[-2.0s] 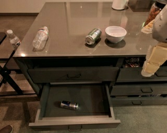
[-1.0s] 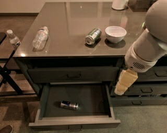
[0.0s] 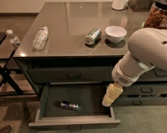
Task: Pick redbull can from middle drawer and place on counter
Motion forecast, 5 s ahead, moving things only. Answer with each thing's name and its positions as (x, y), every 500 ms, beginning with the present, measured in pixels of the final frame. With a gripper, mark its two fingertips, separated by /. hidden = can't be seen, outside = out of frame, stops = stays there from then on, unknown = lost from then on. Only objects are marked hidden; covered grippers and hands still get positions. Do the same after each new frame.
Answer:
robot gripper: (105, 105)/(115, 74) (102, 107)/(111, 77) (91, 112)/(99, 85) (90, 113)/(98, 87) (84, 115)/(92, 90) (79, 116)/(87, 93) (76, 116)/(83, 94) (71, 115)/(79, 94) (70, 115)/(79, 96) (69, 114)/(77, 96) (68, 114)/(77, 97)

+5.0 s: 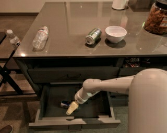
blue and silver Red Bull can: (69, 105) (69, 105) (69, 105) (69, 105) (69, 105) (69, 105) (69, 105) (69, 106) (69, 104) (70, 103) (69, 102)
robot gripper: (68, 114)/(77, 97) (67, 114)/(76, 98) (67, 115)/(76, 98) (67, 114)/(75, 99) (68, 114)/(75, 99) (70, 110)/(74, 103) (70, 110)/(74, 103) (70, 111)/(73, 104) (70, 110)/(73, 103) (70, 108)/(74, 101) (69, 107)/(73, 100)

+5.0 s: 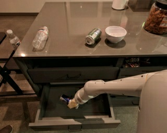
blue and silver Red Bull can: (69, 102) (69, 98) (69, 92) (69, 91) (70, 87) (70, 82) (69, 77) (69, 71) (69, 63) (68, 54) (68, 45)
robot gripper: (69, 107)/(73, 100) (69, 104)/(73, 97) (68, 99)/(73, 91) (69, 98)/(73, 89) (70, 94)/(74, 85) (69, 89)/(74, 80) (69, 84)/(74, 75) (69, 78)/(74, 69) (68, 70)/(74, 60) (68, 61)/(73, 51) (67, 51)/(73, 42)

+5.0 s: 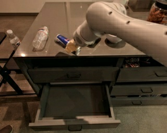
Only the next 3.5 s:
blue and silver Red Bull can: (68, 45) (66, 40) (65, 35) (66, 35) (69, 37) (69, 38) (69, 39) (71, 38)
robot gripper: (67, 51)/(73, 42) (66, 46)/(71, 37) (64, 41)/(70, 32) (64, 41)/(70, 32) (67, 43)/(73, 35) (68, 44)/(73, 36) (68, 44)/(73, 36) (69, 44)/(75, 34)

